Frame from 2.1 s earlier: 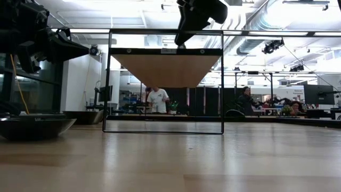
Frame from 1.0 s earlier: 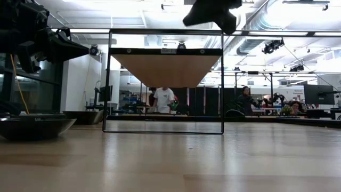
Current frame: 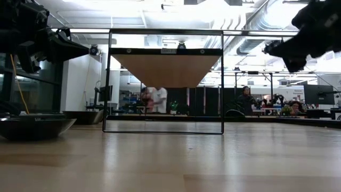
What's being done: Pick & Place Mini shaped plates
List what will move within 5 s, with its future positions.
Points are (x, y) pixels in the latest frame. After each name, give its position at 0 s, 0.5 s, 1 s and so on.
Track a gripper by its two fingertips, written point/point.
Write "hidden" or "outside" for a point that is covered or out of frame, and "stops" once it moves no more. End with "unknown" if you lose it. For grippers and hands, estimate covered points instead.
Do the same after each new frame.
robot's left gripper: (89, 53)/(88, 53) (89, 53)/(88, 53) (89, 53)/(88, 53) (89, 53)/(88, 53) (89, 53)/(88, 53) (89, 52)/(89, 52) (89, 50)/(88, 51) (88, 42)/(88, 42) (89, 47)/(87, 48) (98, 48)/(96, 50) (108, 64)/(107, 64)

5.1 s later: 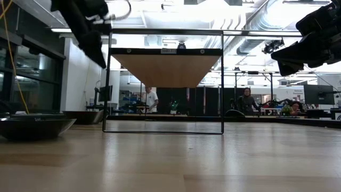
robot's left gripper: (105, 69)/(105, 68) (87, 87)/(93, 85) (74, 95)/(83, 95) (80, 108)/(92, 106) (75, 115)/(88, 113) (77, 121)/(90, 119) (77, 120)/(89, 118) (77, 120)/(89, 118) (82, 120)/(86, 119) (83, 119)/(84, 119) (87, 110)/(87, 110)

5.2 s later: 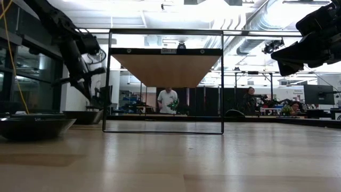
small black shaped plate: (97, 102) (108, 76) (118, 52) (137, 44) (155, 36) (168, 36) (174, 43) (180, 45) (179, 49) hidden hidden
robot's left gripper: (89, 101)/(89, 101) (97, 77)/(97, 77) (110, 56)/(110, 56) (128, 38)/(128, 38) (152, 36)/(152, 36) (169, 35)/(169, 35) (177, 40)/(177, 40) (181, 44)/(181, 44) (179, 48)/(179, 48) (179, 52)/(178, 52) (178, 53)/(177, 52)

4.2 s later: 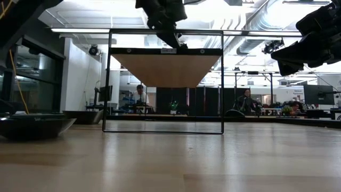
robot's left gripper: (179, 51)/(179, 51) (179, 53)/(178, 52) (178, 53)/(177, 52) (177, 50)/(175, 50) (160, 47)/(159, 47) (124, 46)/(123, 45) (79, 64)/(79, 63) (82, 81)/(80, 80) (88, 74)/(85, 74) (91, 79)/(89, 80) (98, 82)/(91, 86)

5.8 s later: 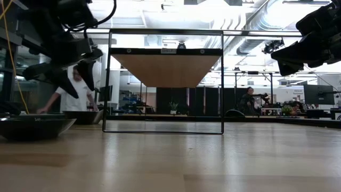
dark glossy deep plate: (83, 117) (83, 117) (83, 117) (83, 117) (83, 117) (84, 117) (87, 116) (99, 87) (117, 50) (142, 31) (161, 37)
robot's left gripper: (94, 89)/(80, 96) (95, 97)/(82, 103) (89, 103)/(76, 108) (86, 113)/(73, 119) (83, 115)/(75, 118) (80, 116)/(77, 117) (80, 116)/(80, 116) (93, 87)/(93, 87) (113, 49)/(113, 49) (135, 31)/(135, 31) (156, 37)/(156, 37)

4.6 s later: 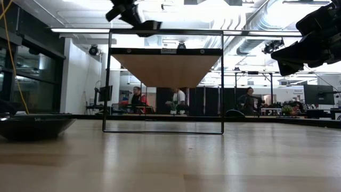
dark glossy deep plate: (147, 29) (163, 39) (168, 47) hidden hidden hidden hidden hidden hidden hidden hidden
robot's left gripper: (140, 31)/(140, 31) (158, 38)/(158, 38) (161, 50)/(161, 50) (166, 58)/(166, 58) (166, 60)/(166, 60) (167, 63)/(167, 63) (167, 68)/(167, 68) (167, 68)/(166, 68) (167, 67)/(165, 69) (145, 47)/(143, 48) (103, 44)/(101, 43)

